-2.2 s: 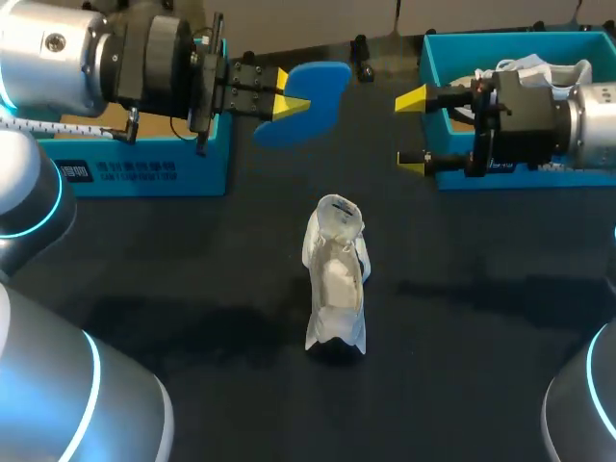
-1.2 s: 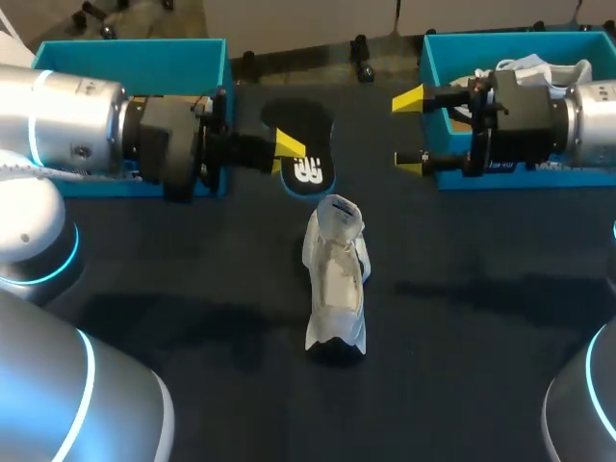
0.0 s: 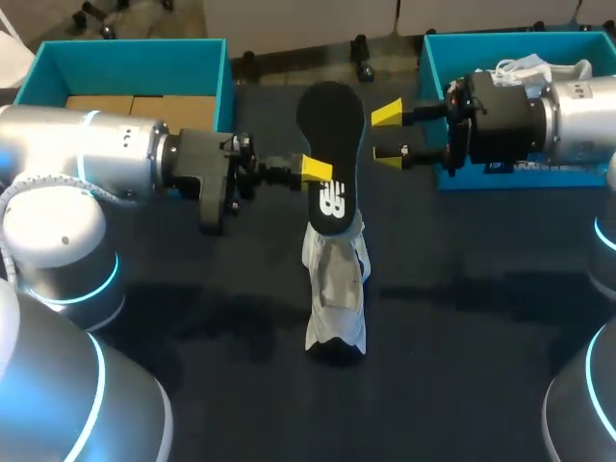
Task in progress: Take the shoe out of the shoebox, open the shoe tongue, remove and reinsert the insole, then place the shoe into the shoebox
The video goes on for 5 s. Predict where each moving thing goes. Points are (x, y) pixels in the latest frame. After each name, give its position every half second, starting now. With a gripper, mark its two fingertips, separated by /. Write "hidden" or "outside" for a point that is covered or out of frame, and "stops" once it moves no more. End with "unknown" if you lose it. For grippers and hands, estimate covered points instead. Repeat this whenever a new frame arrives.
black and blue insole: (331, 156) (347, 155) (353, 152) (355, 149) (359, 149) (364, 157) (365, 166) (362, 170) (362, 170) (360, 168) (358, 166)
robot's left gripper: (330, 175)/(330, 176) (349, 172)/(349, 173) (356, 173)/(356, 174) (358, 170)/(357, 171) (357, 167)/(352, 180) (336, 159)/(317, 194) (330, 135)/(300, 175) (341, 104)/(298, 145) (356, 86)/(300, 119) (373, 78)/(308, 97) (378, 77)/(310, 88)
robot's right gripper: (372, 122)/(374, 153) (363, 125)/(364, 148) (357, 123)/(359, 140) (355, 134)/(356, 137) (358, 139)/(358, 141) (364, 148)/(365, 151) (364, 157)/(364, 159) (361, 161)/(361, 163) (361, 161)/(361, 163) (359, 159)/(359, 161) (357, 156)/(357, 158)

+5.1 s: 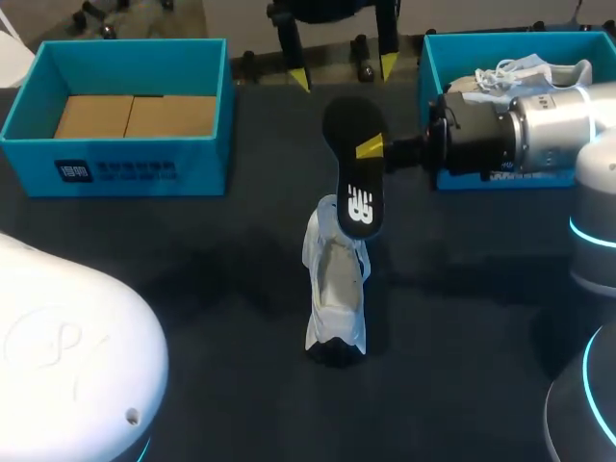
robot's left gripper: (380, 75)/(312, 87) (392, 74)/(322, 83) (402, 71)/(332, 79) (408, 78)/(338, 83) (414, 78)/(343, 84) (401, 77)/(330, 89) (366, 84)/(300, 104) (321, 88)/(260, 117) (307, 88)/(255, 125) (303, 92)/(261, 135) (309, 98)/(278, 144)
robot's right gripper: (356, 156)/(357, 158) (355, 154)/(356, 156) (355, 155)/(356, 157) (356, 157)/(356, 159) (356, 157)/(356, 159) (361, 156)/(361, 158) (364, 154)/(364, 156) (368, 153)/(369, 155) (370, 155)/(370, 157) (365, 145)/(365, 147) (364, 140)/(365, 142)

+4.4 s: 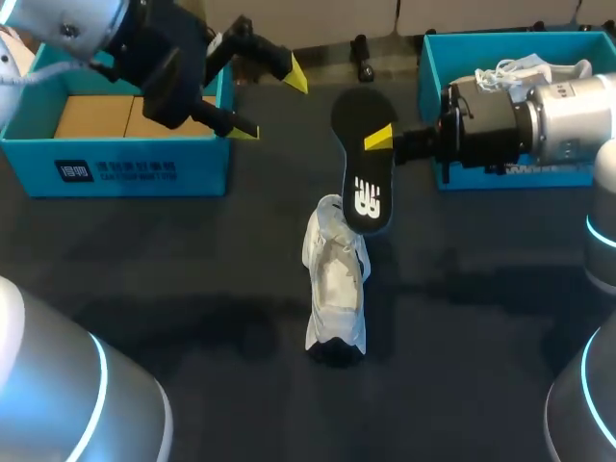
black and blue insole: (366, 159) (361, 155) (356, 151) (346, 153) (340, 154) (339, 150) (339, 151) (339, 156) (339, 164) (340, 169) (341, 175)
robot's left gripper: (303, 90)/(260, 132) (307, 98)/(274, 144) (320, 93)/(295, 140) (335, 100)/(323, 130) (350, 103)/(344, 123) (353, 112)/(349, 125) (349, 122)/(348, 126) (348, 128)/(347, 132) (350, 136)/(349, 140) (352, 144)/(351, 148) (352, 146)/(352, 150)
robot's right gripper: (365, 148)/(365, 150) (365, 141)/(366, 143) (357, 138)/(357, 140) (347, 140)/(347, 142) (339, 141)/(339, 143) (338, 138)/(338, 140) (338, 139)/(338, 141) (344, 131)/(346, 156) (382, 118)/(387, 164) (418, 123)/(424, 163) (417, 125)/(424, 163)

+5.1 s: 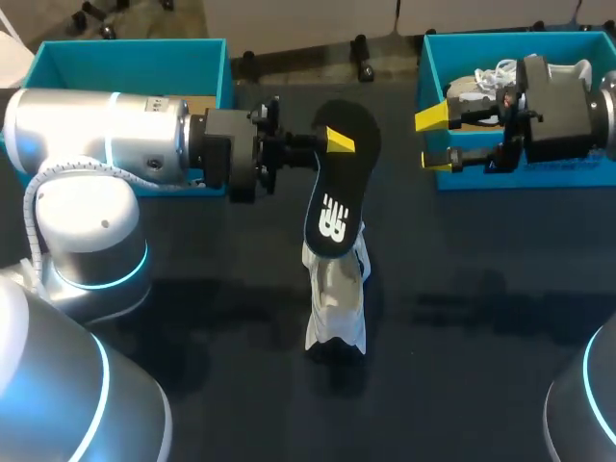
black and blue insole: (342, 177) (336, 185) (333, 189) (323, 196) (317, 209) (308, 212) (305, 212) (308, 213) (312, 221) (316, 233) (320, 245)
robot's left gripper: (353, 149)/(353, 153) (350, 155)/(349, 159) (350, 159)/(350, 164) (345, 171)/(345, 175) (338, 188)/(339, 192) (329, 196)/(329, 200) (327, 197)/(328, 202) (333, 201)/(334, 205) (340, 211)/(340, 215) (339, 231)/(340, 235) (342, 246)/(343, 250)
robot's right gripper: (416, 127)/(422, 159) (427, 147)/(427, 148) (433, 148)/(430, 135) (441, 200)/(437, 159) (433, 235)/(429, 188) (428, 243)/(424, 197) (419, 263)/(416, 213) (408, 286)/(405, 235) (391, 290)/(387, 241) (399, 287)/(395, 240) (409, 287)/(406, 240)

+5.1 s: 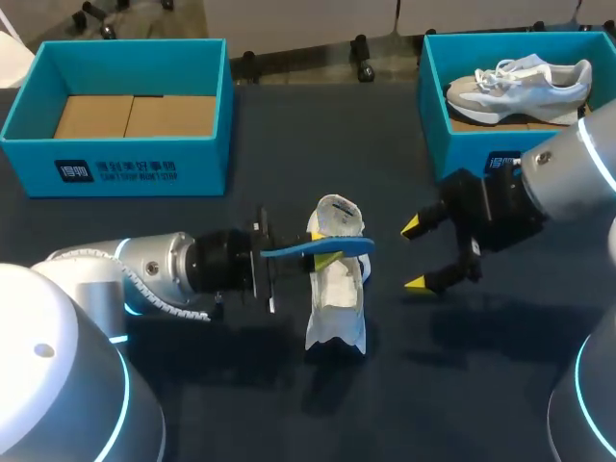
black and blue insole: (321, 247) (313, 258) (306, 269) (292, 268) (292, 267) (293, 270) (298, 271) (303, 272) (312, 270) (320, 273) (330, 276)
robot's left gripper: (342, 246)/(343, 251) (338, 253)/(338, 257) (326, 269)/(327, 273) (311, 268)/(311, 272) (311, 269)/(311, 272) (311, 272)/(311, 276) (313, 276)/(313, 280) (320, 278)/(320, 282) (330, 273)/(330, 277) (335, 275)/(334, 279) (340, 280)/(340, 284)
robot's right gripper: (410, 288)/(406, 240) (410, 288)/(407, 240) (405, 296)/(400, 248) (397, 297)/(392, 251) stops

